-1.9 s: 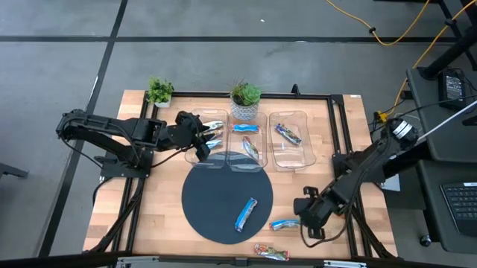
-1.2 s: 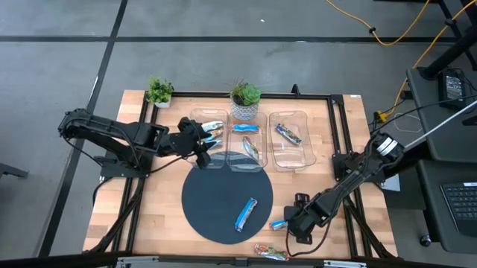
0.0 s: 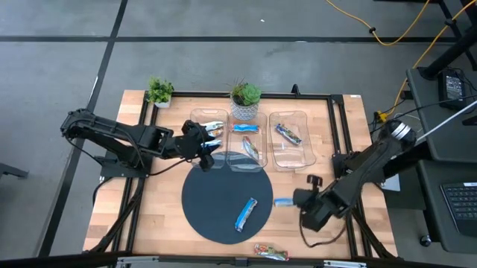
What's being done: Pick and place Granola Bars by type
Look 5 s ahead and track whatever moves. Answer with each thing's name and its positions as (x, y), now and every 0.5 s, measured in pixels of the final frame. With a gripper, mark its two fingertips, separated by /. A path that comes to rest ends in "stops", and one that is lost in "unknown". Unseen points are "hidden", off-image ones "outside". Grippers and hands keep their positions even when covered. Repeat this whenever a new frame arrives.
blue and silver granola bar: (288, 202) (292, 173) (293, 153) (286, 144) (276, 131) (263, 130) (257, 129) (257, 127) (257, 127) (256, 127) (248, 127)
robot's left gripper: (216, 139)/(220, 145) (224, 136)/(228, 143) (242, 134)/(245, 143) (248, 129)/(251, 142) (249, 122)/(251, 136) (254, 120)/(257, 134) (254, 120)/(257, 132) (255, 124)/(256, 127) (256, 125)/(256, 125) (255, 125)/(255, 125) (247, 125)/(247, 125)
robot's right gripper: (300, 204)/(300, 202) (300, 177)/(300, 176) (297, 160)/(297, 158) (290, 149)/(290, 148) (281, 136)/(281, 134) (267, 136)/(267, 134) (261, 133)/(261, 132) (261, 133)/(261, 131) (262, 139)/(261, 133) (275, 137)/(275, 127) (302, 124)/(305, 115)

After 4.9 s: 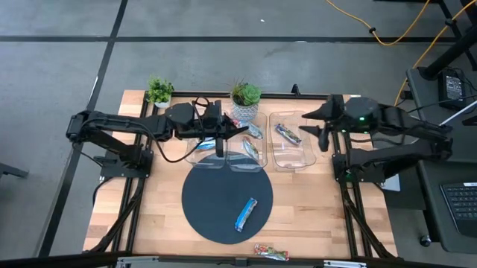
blue and silver granola bar: (249, 127) (244, 127) (243, 130) (239, 138) (235, 144) (234, 147) stops
robot's left gripper: (248, 126)/(248, 126) (242, 123)/(242, 123) (245, 128)/(245, 128) (244, 141)/(244, 141) (242, 145)/(242, 145) (237, 145)/(238, 146) (236, 142)/(240, 147) (253, 134)/(256, 140) (267, 147)/(268, 155) (257, 171)/(256, 179) (246, 190)/(247, 198)
robot's right gripper: (299, 127)/(302, 117) (305, 123)/(308, 113) (304, 123)/(307, 114) (304, 124)/(307, 114) (301, 127)/(304, 117) (300, 126)/(303, 116) (300, 126)/(303, 116) (300, 126)/(303, 116) (300, 132)/(301, 121) (300, 142)/(299, 131) (298, 154)/(297, 143)

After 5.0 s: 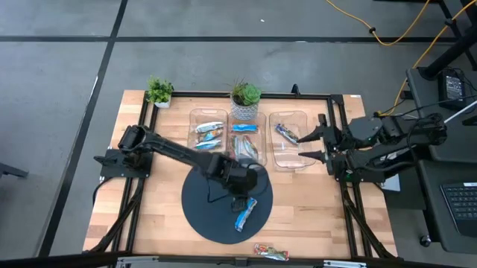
blue and purple granola bar: (246, 214) (244, 214) (242, 213) (243, 212) (243, 210) (242, 209) (247, 211) hidden hidden (269, 150) (272, 149)
robot's left gripper: (246, 190)/(247, 198) (245, 216)/(248, 223) (248, 211)/(252, 217) (250, 203)/(254, 210) (248, 201)/(252, 207) (247, 202)/(248, 204) (257, 206)/(258, 206) (267, 191)/(267, 192) (270, 158)/(270, 158) (273, 142)/(273, 142) (276, 145)/(276, 145)
robot's right gripper: (298, 154)/(297, 143) (301, 163)/(298, 151) (303, 168)/(299, 156) (304, 168)/(300, 157) (304, 168)/(300, 157) (304, 169)/(300, 158) (305, 169)/(300, 158) (309, 168)/(305, 157) (310, 166)/(306, 154) (296, 167)/(291, 154) (280, 164)/(270, 143)

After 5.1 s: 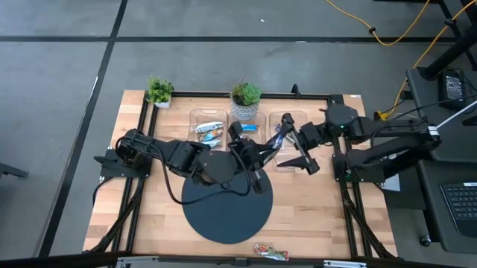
blue and purple granola bar: (272, 150) (273, 147) (275, 145) (279, 141) (299, 130) (310, 127) (316, 123) (305, 125) (291, 135) (289, 141) (288, 146)
robot's left gripper: (276, 146)/(276, 146) (276, 143)/(276, 144) (279, 142)/(279, 143) (271, 145)/(276, 155) (262, 159)/(266, 170) (261, 156)/(266, 166) stops
robot's right gripper: (277, 165)/(267, 144) (270, 162)/(262, 147) (267, 155)/(265, 153) (268, 146)/(267, 144) (294, 132)/(293, 130) (305, 128)/(305, 126) (311, 125)/(311, 124) (303, 128)/(303, 127) (292, 142)/(292, 141) (289, 148)/(289, 146) (289, 150)/(289, 147)

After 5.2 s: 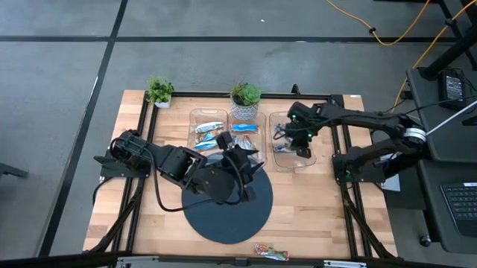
red and green granola bar: (271, 252) (271, 252) (271, 252) (271, 252) (271, 252) (271, 252) (270, 252) (268, 252) (268, 251) (274, 230) (278, 217)
robot's left gripper: (259, 152)/(263, 162) (246, 145)/(251, 154) (242, 148)/(247, 157) (236, 163)/(240, 172) (232, 173)/(235, 182) stops
robot's right gripper: (291, 150)/(291, 147) (302, 167)/(300, 163) (313, 195)/(309, 191) (302, 242)/(297, 237) (292, 255)/(288, 247) (284, 261)/(281, 244) (280, 257)/(278, 242) (278, 250)/(278, 244) (277, 247)/(277, 245) (287, 228)/(287, 228) (290, 218)/(290, 217)

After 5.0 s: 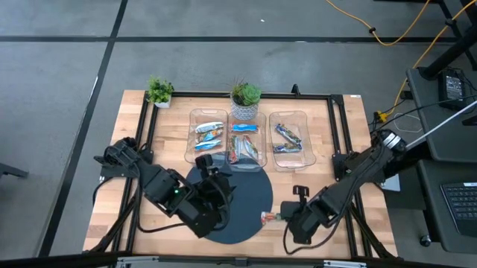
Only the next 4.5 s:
red and green granola bar: (278, 217) (274, 198) (272, 174) (266, 158) (260, 143) (255, 134) (254, 131) (253, 130) (251, 138) (246, 150)
robot's left gripper: (232, 176)/(234, 185) (241, 178)/(245, 191) (235, 166)/(239, 177) (218, 128)/(218, 128) (194, 120)/(194, 120) (168, 123)/(168, 123) (176, 137)/(176, 137) (188, 146)/(188, 146) stops
robot's right gripper: (290, 218)/(290, 217) (284, 199)/(284, 198) (283, 169)/(283, 169) (278, 157)/(278, 156) (271, 139)/(271, 139) (264, 131)/(264, 130) (264, 130)/(264, 130) (263, 131)/(263, 130) (262, 137)/(262, 136) (258, 145)/(258, 142)

